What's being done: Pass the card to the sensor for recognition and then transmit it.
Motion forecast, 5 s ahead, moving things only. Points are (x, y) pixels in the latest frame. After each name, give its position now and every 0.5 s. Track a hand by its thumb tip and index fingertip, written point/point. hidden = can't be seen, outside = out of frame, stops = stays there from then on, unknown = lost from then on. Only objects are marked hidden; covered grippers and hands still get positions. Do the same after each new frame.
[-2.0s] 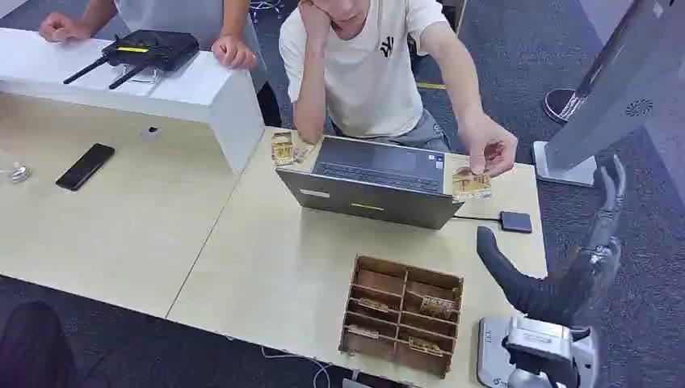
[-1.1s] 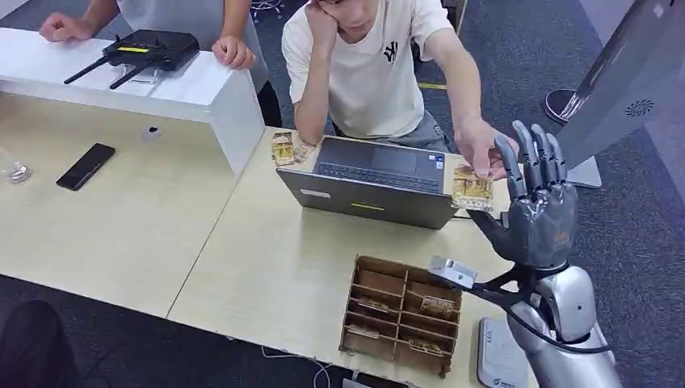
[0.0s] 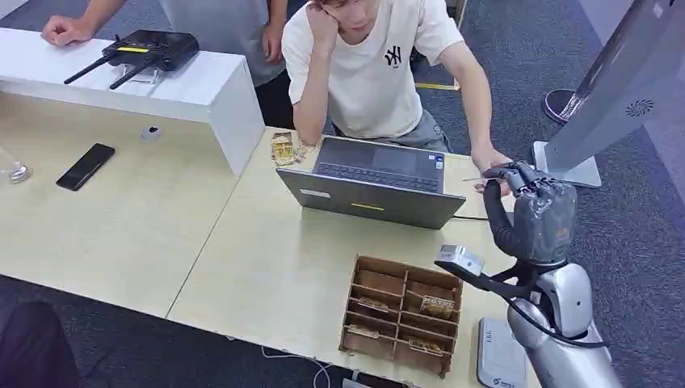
yellow hotel card: (483, 179) (511, 185) (504, 208) (491, 257) (501, 276) (510, 293) (514, 306) (516, 316) (513, 324) (511, 340) (510, 355)
robot hand: (491, 183)/(485, 174) (519, 191)/(513, 180) (522, 209)/(515, 197) (506, 256)/(501, 245) (515, 273)/(509, 263) (522, 289)/(515, 279) (524, 300)/(517, 291) (525, 309)/(517, 299) (522, 314)/(515, 304) (520, 327)/(514, 315) (519, 338)/(513, 325)
seated person's right-side hand: (484, 182)/(502, 192) (491, 192)/(506, 198) (493, 198)/(510, 196) (498, 203)/(512, 199) stops
seated person's left-side hand: (332, 18)/(319, 5) (344, 24)/(329, 11) (362, 34)/(353, 25) (383, 62)/(404, 58) (381, 65)/(401, 61) (378, 64)/(395, 59) (369, 44)/(374, 34) (366, 31)/(371, 26) (361, 23)/(363, 14) (358, 16)/(359, 2) (362, 17)/(361, 5)
standing person's right-side hand: (264, 49)/(271, 60) outside (286, 59)/(291, 71) (255, 76)/(262, 87) (224, 62)/(234, 73) (200, 51)/(211, 61) stops

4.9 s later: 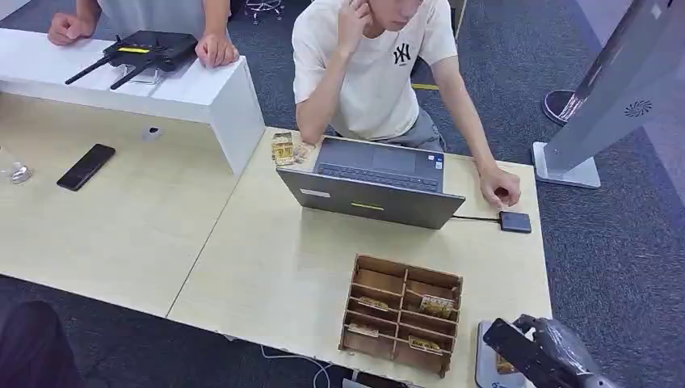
yellow hotel card: (511, 355) (510, 358) (510, 359) (506, 358) (504, 359) (504, 360) (504, 360) (503, 353) (505, 340) (508, 314) (503, 283)
robot hand: (519, 338)/(514, 325) (518, 339)/(512, 326) (517, 340)/(512, 326) (514, 338)/(508, 324) (512, 339)/(505, 325) (511, 339)/(504, 325) (511, 339)/(503, 325) (511, 333)/(505, 320) (514, 323)/(509, 313) (519, 300)/(514, 289) (517, 274)/(511, 263)
seated person's right-side hand: (499, 205)/(510, 201) (500, 206)/(510, 202) (500, 207)/(510, 203) (501, 207)/(510, 203) (502, 208)/(510, 204) (502, 208)/(510, 204) (502, 208)/(510, 204) (502, 208)/(510, 204) (501, 207)/(510, 203) (497, 204)/(506, 201) (479, 197)/(489, 200)
seated person's left-side hand: (363, 16)/(363, 3) (360, 23)/(354, 10) (358, 27)/(346, 14) (356, 27)/(344, 14) (356, 27)/(344, 14) (355, 27)/(342, 14) (353, 27)/(341, 14) (352, 27)/(339, 13) (350, 26)/(336, 13) (344, 25)/(329, 11) (337, 25)/(321, 10)
standing person's left-side hand: (70, 39)/(59, 42) (70, 39)/(59, 42) (70, 39)/(59, 42) (73, 40)/(61, 45) (101, 55)/(97, 75) (86, 62)/(91, 84) (71, 70)/(85, 94) (60, 74)/(80, 98) (58, 75)/(80, 99) (53, 74)/(74, 98) (52, 76)/(75, 98)
standing person's right-side hand: (199, 51)/(211, 62) (199, 51)/(211, 62) (199, 51)/(211, 62) (199, 51)/(210, 62) (193, 47)/(200, 59) (144, 64)/(152, 78) (96, 80)/(105, 97) (85, 84)/(92, 99) (83, 84)/(90, 98) (79, 84)/(87, 98) (78, 83)/(84, 97)

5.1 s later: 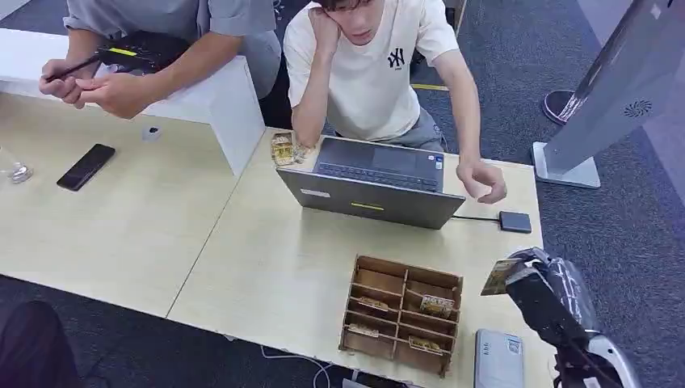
yellow hotel card: (502, 277) (501, 233) (477, 164) (441, 136) (426, 147) hidden hidden hidden (488, 175) (484, 176) (475, 179)
robot hand: (516, 269)/(510, 258) (527, 225)/(508, 217) (507, 153)/(491, 145) (463, 127)/(456, 112) (431, 151)/(448, 110) (419, 190)/(469, 114) (437, 211)/(486, 138) (455, 253)/(484, 184) (462, 285)/(480, 217) (452, 300)/(475, 231) (439, 316)/(472, 240)
seated person's right-side hand: (474, 195)/(485, 200) (471, 178)/(496, 214) (457, 161)/(476, 210) (434, 131)/(422, 158) (437, 140)/(432, 160) (470, 169)/(482, 171) (478, 175)/(489, 171) (479, 179)/(493, 173) (479, 181)/(494, 175) (478, 182)/(490, 177) (470, 173)/(484, 181)
standing person's left-side hand: (52, 76)/(75, 99) (53, 76)/(75, 95) (53, 76)/(75, 95) (53, 76)/(75, 95) (51, 76)/(73, 94) (50, 76)/(73, 95) (53, 74)/(75, 95) (58, 71)/(82, 94) (63, 69)/(85, 93) stops
standing person's right-side hand: (78, 83)/(84, 96) (81, 85)/(86, 99) (85, 88)/(86, 100) (85, 87)/(86, 99) (85, 88)/(87, 100) (84, 84)/(87, 99) (83, 83)/(87, 98) (84, 82)/(92, 94) (88, 75)/(94, 86) (96, 58)/(92, 69) (100, 50)/(89, 61)

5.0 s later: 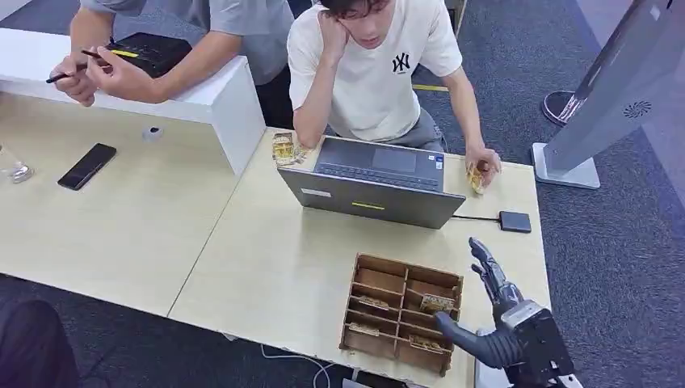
yellow hotel card: (475, 179) (486, 178) (485, 187) stops
robot hand: (439, 316)/(472, 240) (442, 307)/(446, 269) (442, 301)/(447, 269) (444, 299)/(446, 278) (439, 300)/(439, 274) (436, 296)/(435, 278) (441, 293)/(440, 283) (442, 294)/(439, 279) (444, 296)/(440, 278) (445, 299)/(442, 281) (444, 300)/(442, 287)
seated person's right-side hand: (470, 173)/(484, 181) (481, 176)/(490, 174) (481, 177)/(490, 176) (482, 177)/(491, 176) (478, 182)/(489, 180) stops
standing person's right-side hand: (100, 50)/(89, 61) (81, 89)/(88, 107) (87, 74)/(78, 86) (84, 84)/(85, 96) (95, 50)/(78, 59) (84, 85)/(84, 102) (84, 87)/(85, 104) (81, 83)/(90, 102) stops

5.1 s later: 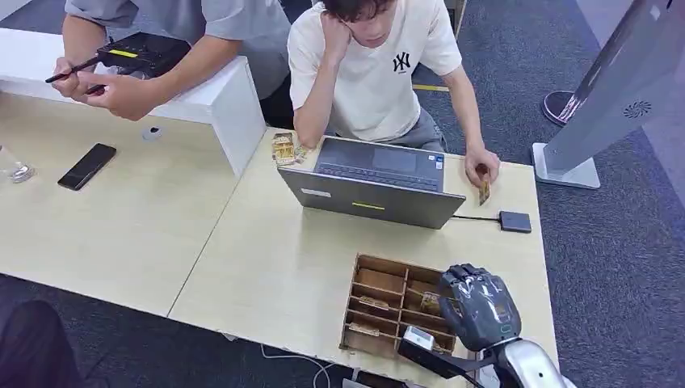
yellow hotel card: (437, 305) (436, 305) (435, 304) (433, 302) (423, 297) (418, 296) (418, 292) (418, 290) (418, 290) hidden hidden
robot hand: (443, 300)/(442, 288) (442, 300)/(440, 289) (441, 301)/(437, 291) (440, 301)/(435, 291) (439, 300)/(433, 289) (438, 310)/(425, 270) (436, 299)/(428, 275) (428, 298)/(422, 280) (411, 308)/(403, 285) (386, 313)/(377, 293) (374, 312)/(364, 293)

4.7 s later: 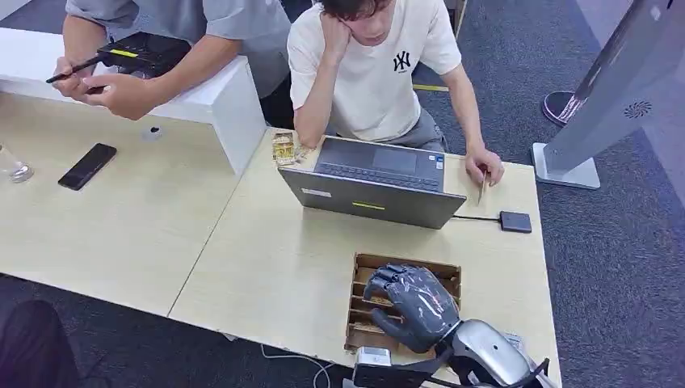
yellow hotel card: (483, 189) (483, 189) (482, 190) (479, 189) (479, 187) (479, 186) (478, 181) (479, 174) (488, 173) (490, 179) (484, 185)
yellow hotel card: (376, 301) (376, 301) (376, 301) (376, 301) (376, 301) (376, 301) (376, 302) (377, 304) (380, 301) (387, 290) (396, 276)
robot hand: (376, 313)/(366, 296) (373, 311)/(363, 292) (379, 307)/(366, 279) (378, 314)/(367, 296) (380, 313)/(370, 294) (383, 312)/(373, 293) (385, 310)/(378, 295) (387, 308)/(381, 297) (391, 303)/(384, 293) (403, 293)/(397, 282) (419, 280)/(414, 269)
seated person's right-side hand: (478, 182)/(491, 183) (478, 182)/(491, 183) (476, 182)/(489, 181) (472, 182)/(486, 181) (468, 184)/(484, 186) (463, 185)/(481, 190) (464, 187)/(483, 186) (469, 176)/(486, 177) (473, 173)/(483, 176) (474, 178)/(483, 182) (475, 182)/(485, 187)

